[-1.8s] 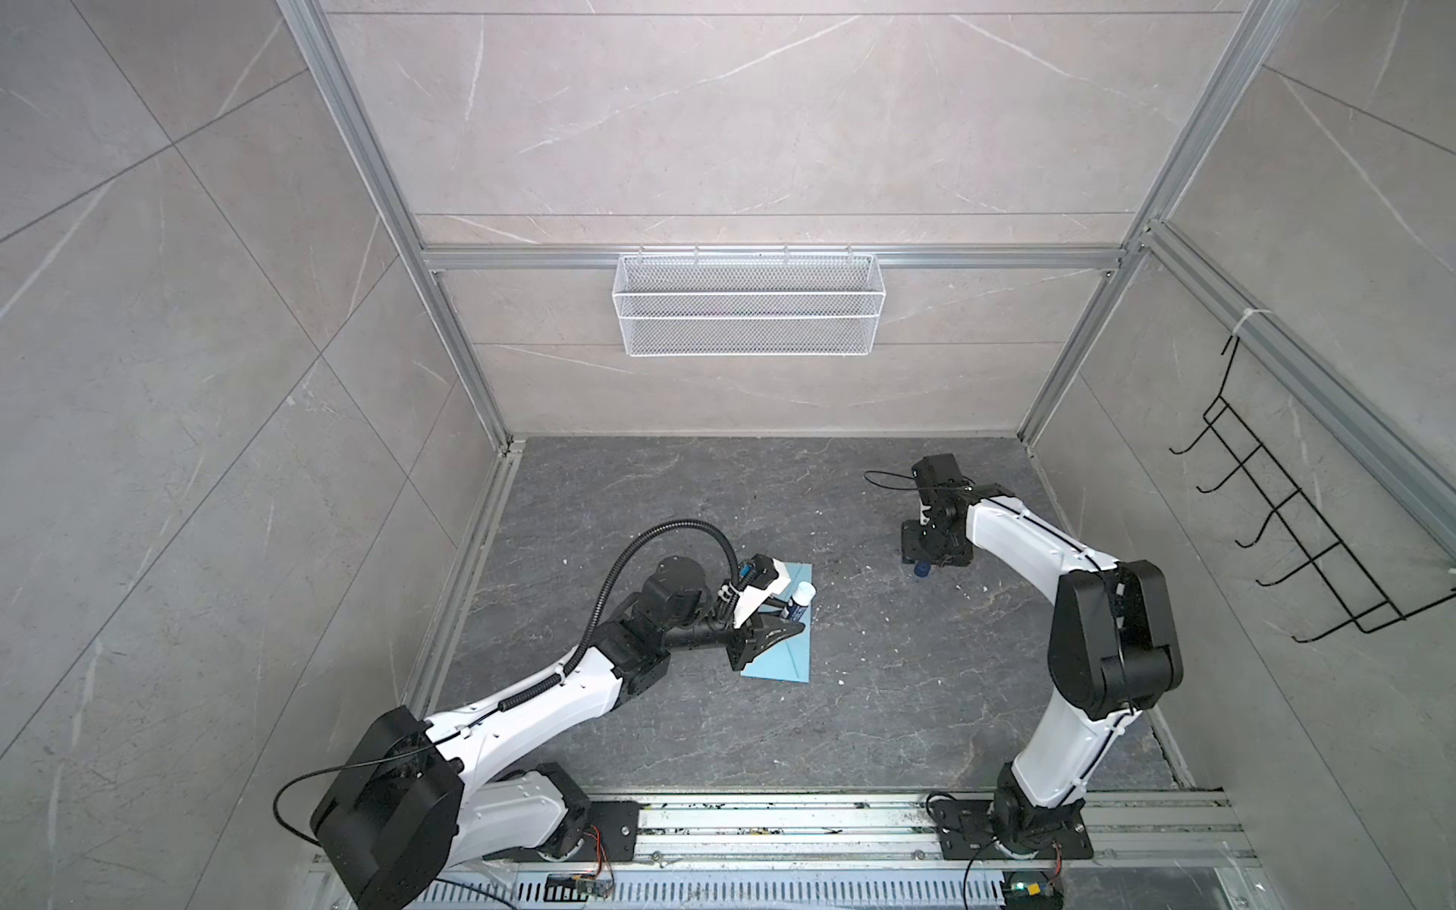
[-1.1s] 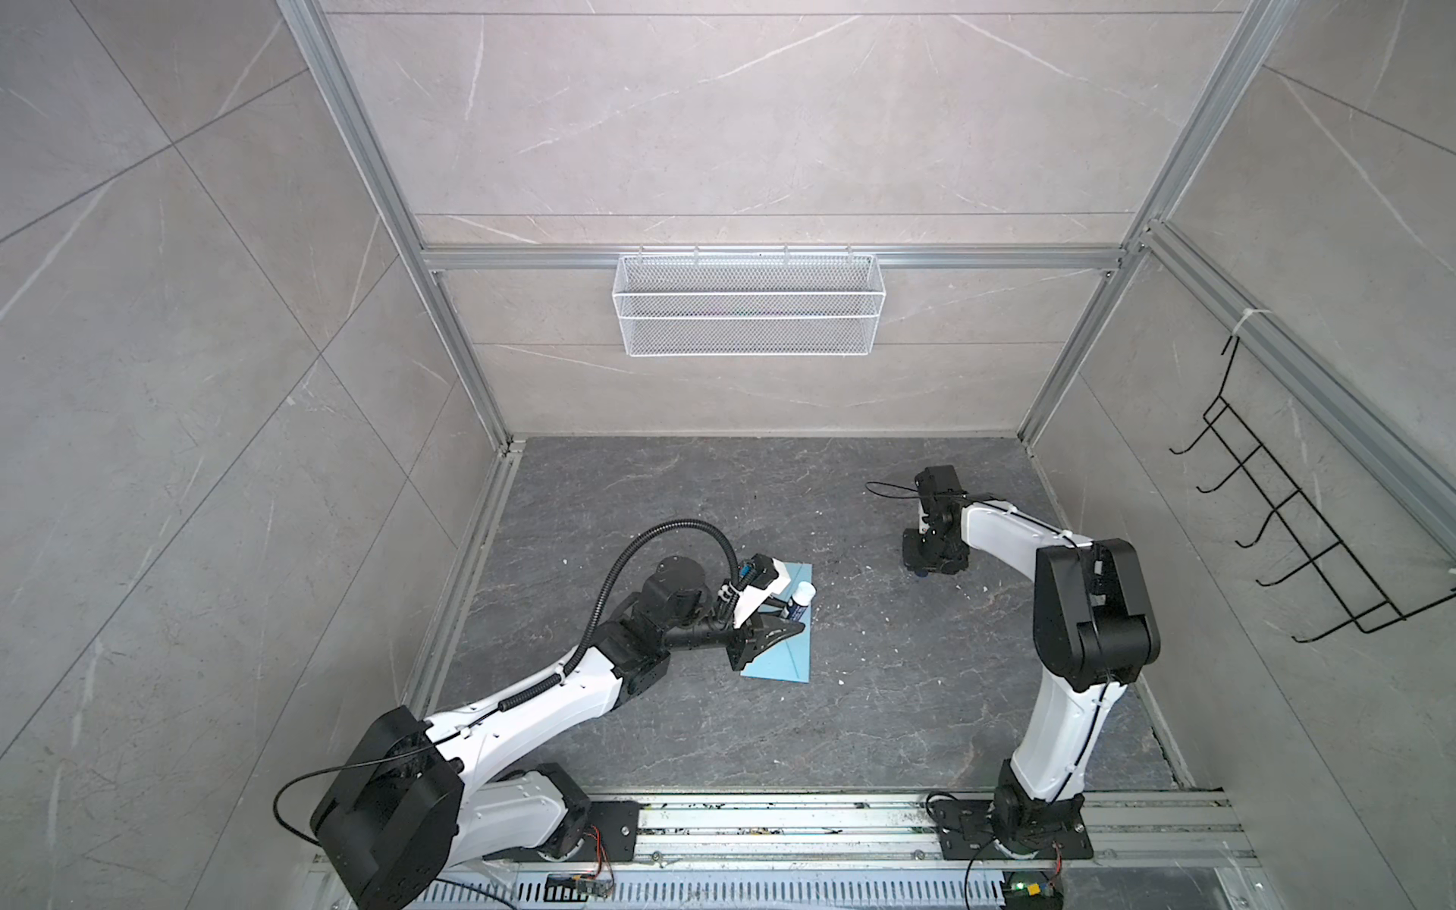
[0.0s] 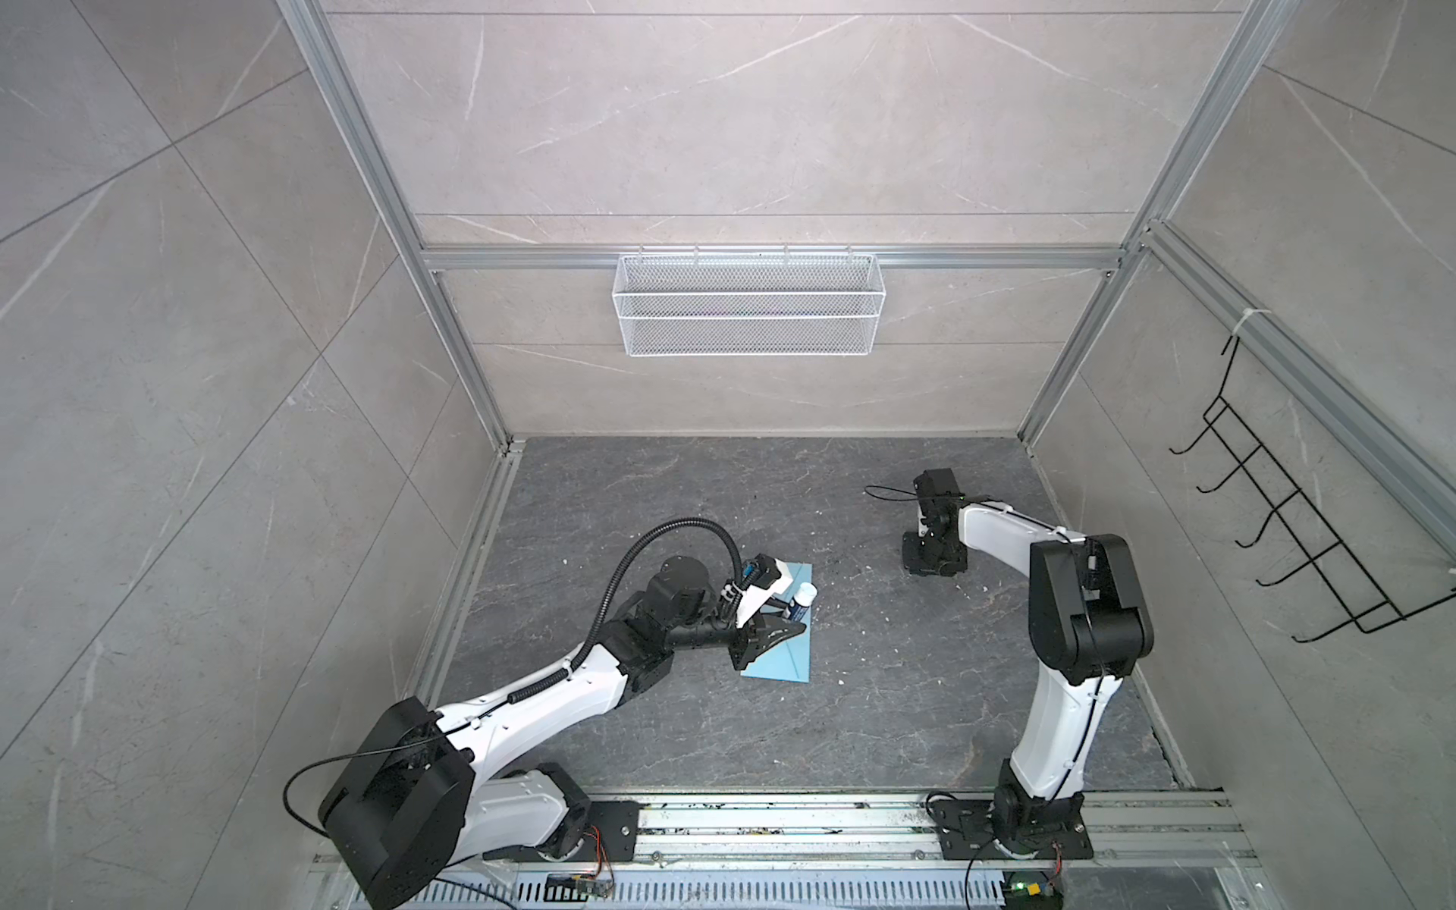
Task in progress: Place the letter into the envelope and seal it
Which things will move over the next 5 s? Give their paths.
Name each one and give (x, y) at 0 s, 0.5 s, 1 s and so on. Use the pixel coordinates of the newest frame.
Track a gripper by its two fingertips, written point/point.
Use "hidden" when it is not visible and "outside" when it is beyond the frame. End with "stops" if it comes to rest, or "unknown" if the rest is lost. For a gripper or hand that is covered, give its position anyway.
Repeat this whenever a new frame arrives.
dark blue glue cap: (921, 569) (921, 569) (921, 569) hidden (844, 569) (832, 585) (822, 597) (820, 600) (817, 602) (812, 607) (810, 614)
left gripper: (805, 626)/(796, 605) (806, 626)/(796, 605) (807, 626)/(796, 605) (808, 626)/(798, 605) (812, 628)/(801, 608) (813, 633)/(802, 612) (812, 636)/(801, 616) (811, 637)/(799, 617) (812, 641)/(798, 620) (811, 647)/(798, 627) (810, 655)/(797, 634)
right gripper: (915, 571)/(931, 571) (915, 571)/(931, 571) (915, 571)/(931, 571) (915, 545)/(926, 549) (868, 548)/(877, 561) (825, 578)/(835, 594) (815, 591)/(827, 607) (813, 593)/(824, 609) (809, 596)/(822, 612) stops

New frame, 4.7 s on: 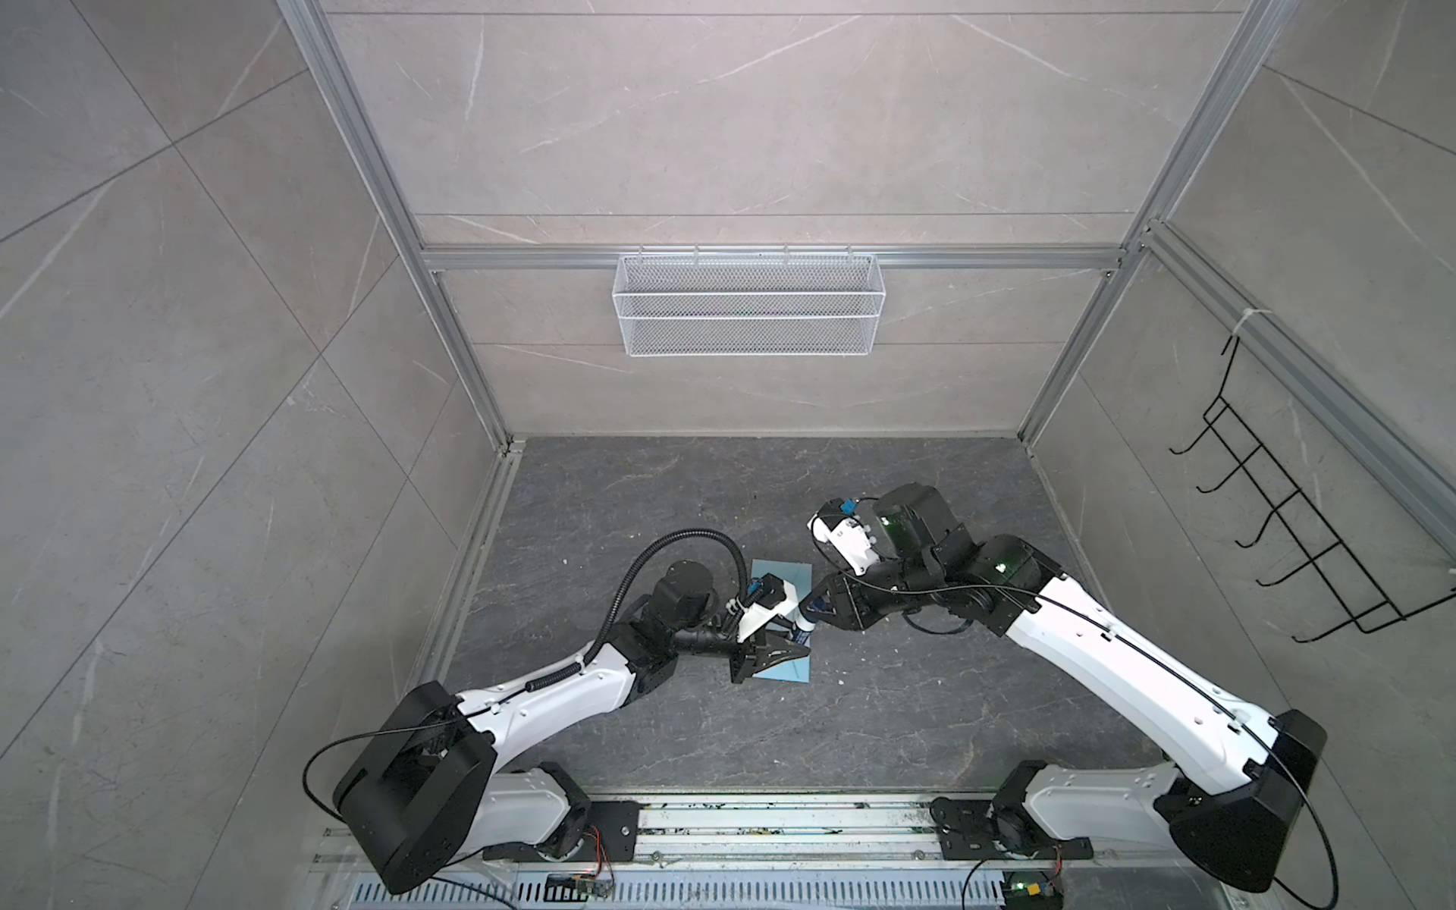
dark blue glue cap: (810, 610) (810, 616) (810, 615) (808, 620) (809, 609) (810, 605) (808, 608) (806, 611) (797, 625) (796, 602) (790, 584)
left gripper: (810, 651)/(798, 630) (810, 657)/(796, 637) (810, 657)/(796, 637) (810, 657)/(796, 636) (810, 646)/(798, 625) (810, 642)/(798, 621) (809, 644)/(798, 623) (808, 648)/(796, 627) (799, 661)/(788, 641) (798, 641)/(785, 620) (801, 620)/(787, 602)
right gripper: (803, 603)/(817, 619) (803, 607)/(817, 623) (803, 606)/(817, 624) (800, 612)/(815, 631) (796, 617)/(824, 650) (810, 608)/(844, 646) (812, 590)/(838, 630) (804, 587)/(825, 626) (797, 600)/(817, 638) (794, 620)/(817, 658) (803, 634)/(832, 668)

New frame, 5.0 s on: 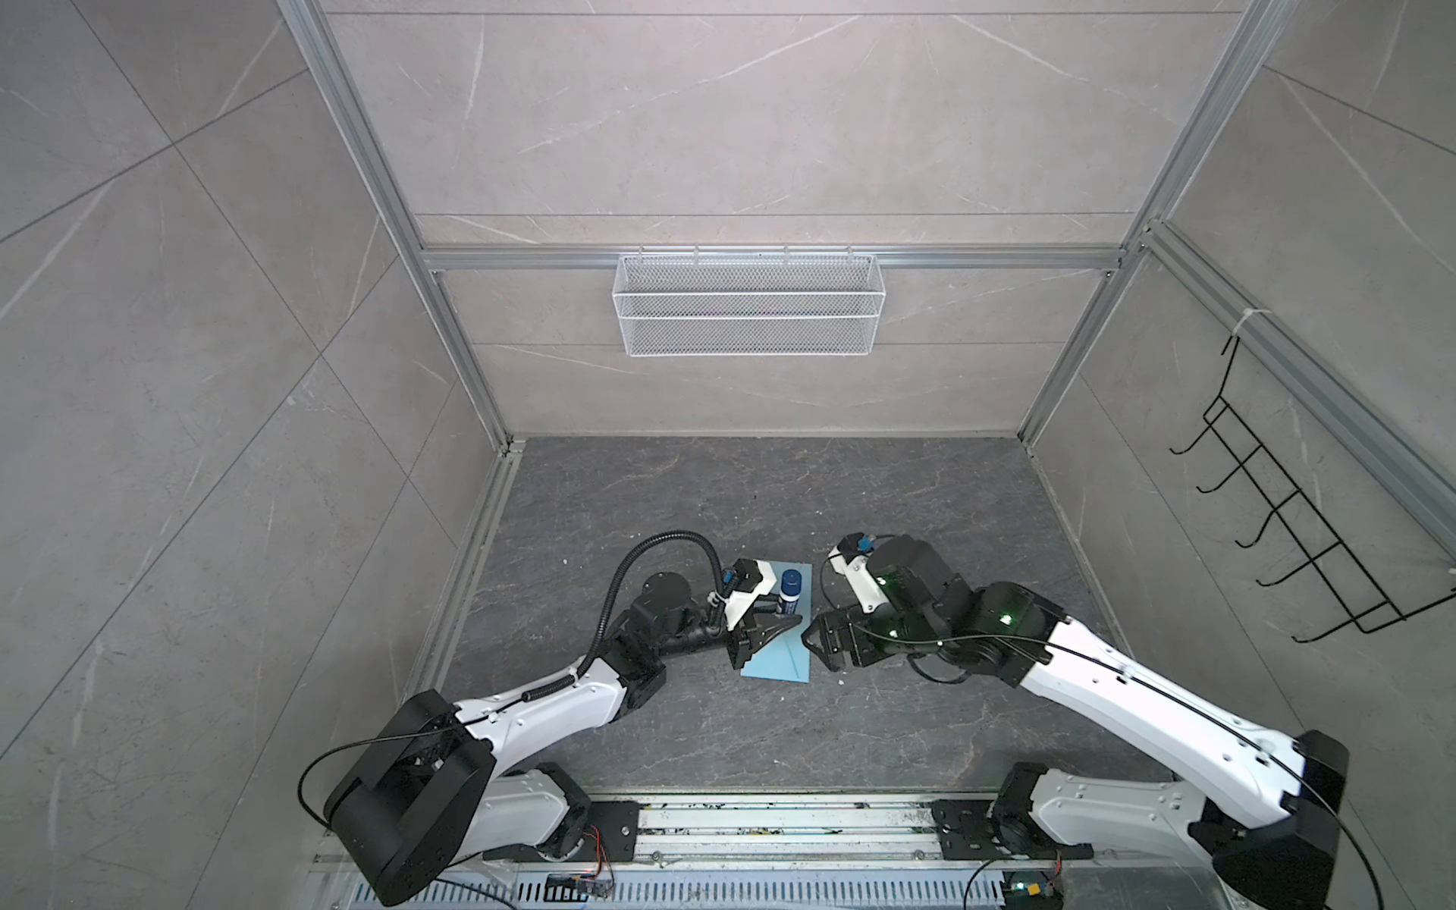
glue stick: (785, 605) (785, 605) (785, 605) (785, 605) (779, 616) (774, 626) (769, 632) (764, 635) stops
dark blue glue cap: (789, 582) (792, 582) (792, 582) (792, 585) (788, 595) (784, 605) (780, 612) (773, 617) stops
left gripper: (801, 619)/(787, 601) (801, 619)/(787, 601) (801, 619)/(787, 601) (801, 619)/(787, 601) (796, 632)/(781, 613) (790, 642)/(776, 623) (785, 651)/(771, 630) (780, 653)/(764, 635) stops
right gripper: (803, 635)/(833, 669) (796, 560)/(824, 605) (794, 569)/(819, 610) (794, 566)/(817, 607) (789, 576)/(811, 615) (786, 585)/(807, 623) (783, 594)/(803, 630) (776, 598)/(798, 632) (771, 605)/(792, 637) stops

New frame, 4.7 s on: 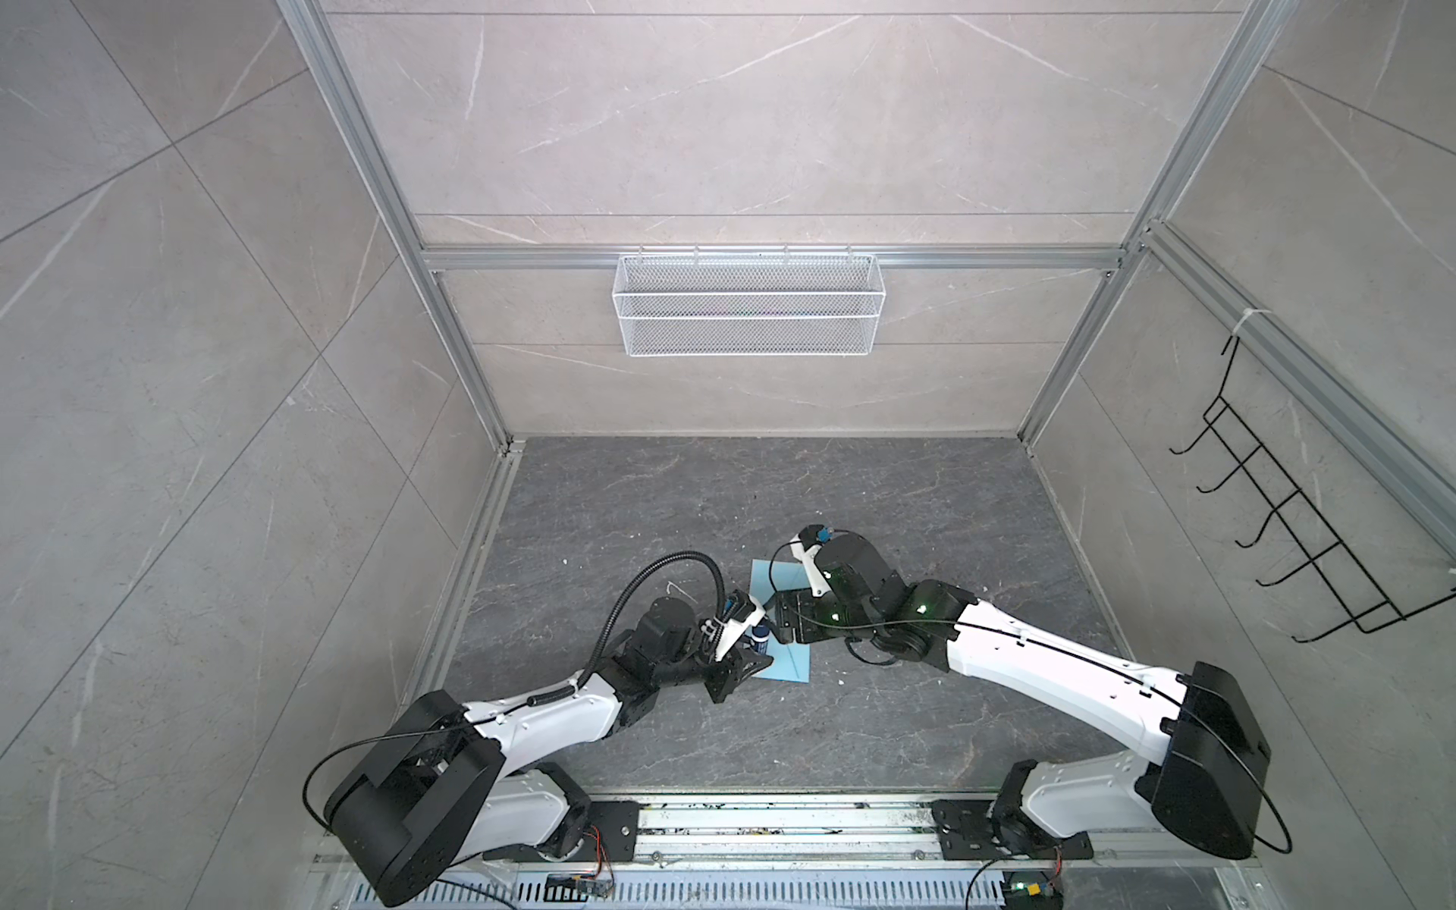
glue stick: (753, 644) (757, 628) (761, 613) (767, 618) (769, 621) (767, 617) (768, 613) (768, 613) (765, 621) (759, 635) (753, 624)
dark blue glue cap: (764, 628) (765, 611) (767, 595) (770, 598) (771, 602) (771, 598) (772, 595) (773, 595) (772, 603) (767, 617) (760, 605)
left gripper: (771, 660)/(755, 642) (776, 642)/(761, 625) (782, 625)/(766, 608) (789, 629)/(773, 615) (792, 634)/(776, 619) (792, 630)/(776, 616) (791, 626)/(776, 612) (789, 625)/(775, 611) (788, 634)/(772, 618) (781, 648)/(765, 632) (773, 636)/(754, 621)
right gripper: (764, 607)/(785, 642) (771, 605)/(795, 641) (777, 603)/(806, 639) (776, 580)/(811, 620) (773, 574)/(809, 615) (779, 595)/(811, 638) (777, 592)/(808, 639) (771, 580)/(801, 629) (768, 587)/(793, 635) (763, 598)/(781, 642) (774, 596)/(796, 644)

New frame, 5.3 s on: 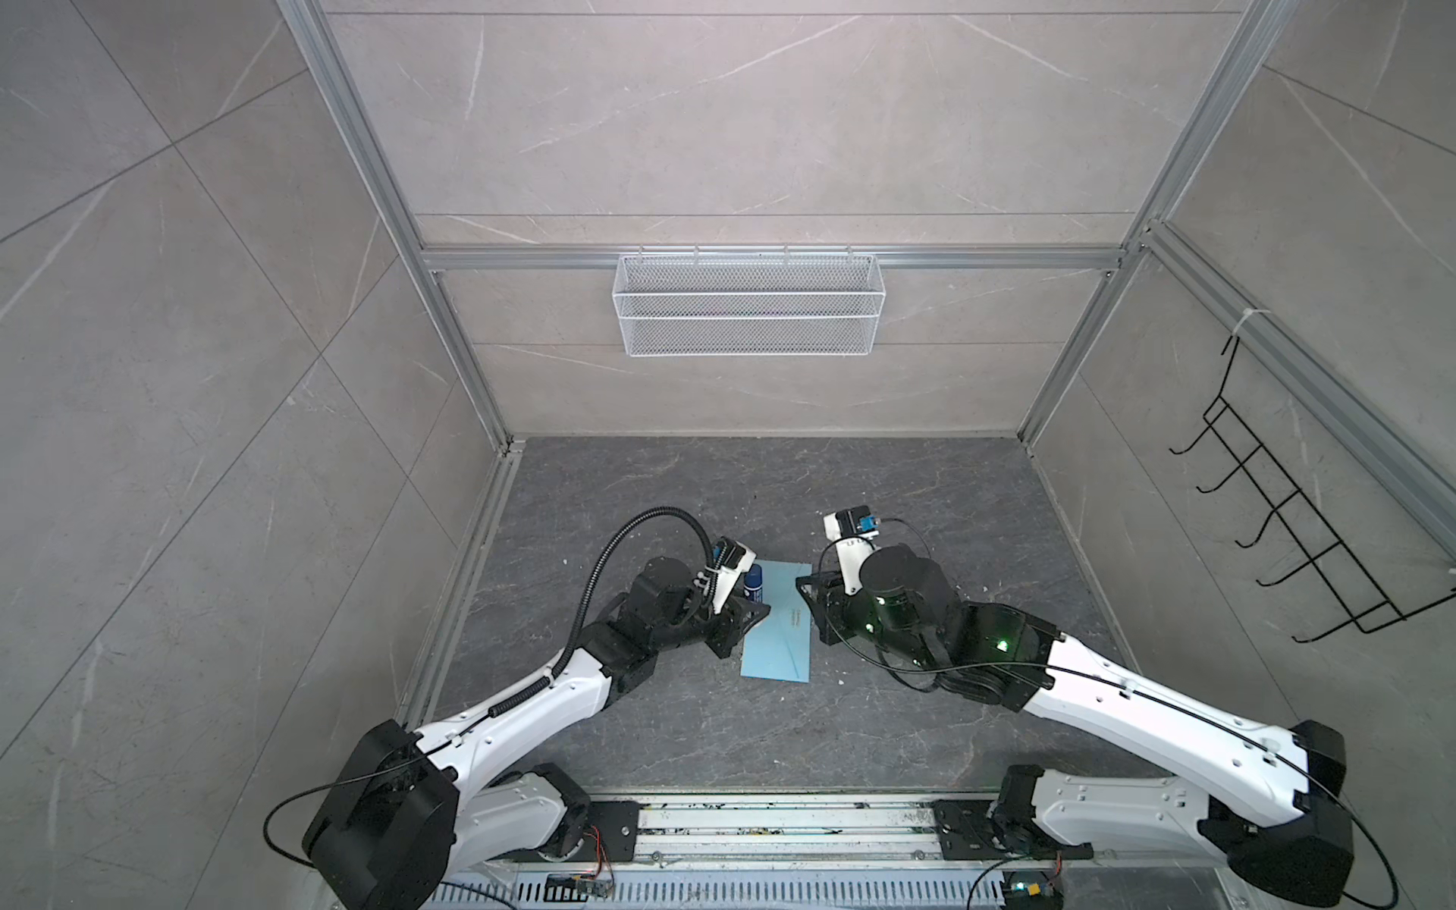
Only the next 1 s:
left gripper: (769, 607)/(746, 594) (739, 616)/(726, 600) (738, 624)/(736, 602)
right gripper: (796, 582)/(826, 642) (850, 573)/(864, 624) (889, 563)/(897, 602)

